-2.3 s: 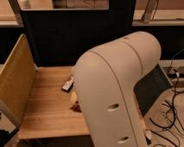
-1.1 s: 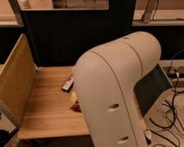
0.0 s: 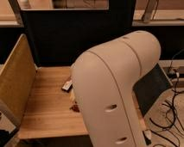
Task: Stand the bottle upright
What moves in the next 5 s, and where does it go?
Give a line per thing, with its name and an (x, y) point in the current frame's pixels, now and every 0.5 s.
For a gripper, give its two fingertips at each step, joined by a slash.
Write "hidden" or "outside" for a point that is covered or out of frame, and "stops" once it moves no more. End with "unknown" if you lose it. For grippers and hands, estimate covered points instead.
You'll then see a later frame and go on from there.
robot's right gripper: (73, 99)/(83, 86) (77, 82)/(88, 70) (90, 69)/(103, 59) (90, 70)/(103, 59) (86, 73)/(98, 63) (84, 70)/(96, 60) (83, 71)/(95, 62) (85, 72)/(96, 63) (86, 73)/(97, 64) (82, 74)/(93, 65) (84, 75)/(95, 66)

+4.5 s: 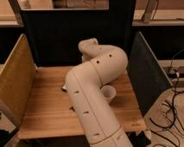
robot's right gripper: (82, 74)/(93, 65) (84, 75)/(95, 66) (85, 73)/(94, 66) (88, 71)/(92, 69) (90, 68)/(93, 66) (90, 64)/(93, 62) (92, 59)/(96, 58) (94, 59)/(98, 57) (92, 63)/(97, 61) (89, 64)/(94, 62) (90, 62)/(94, 61)

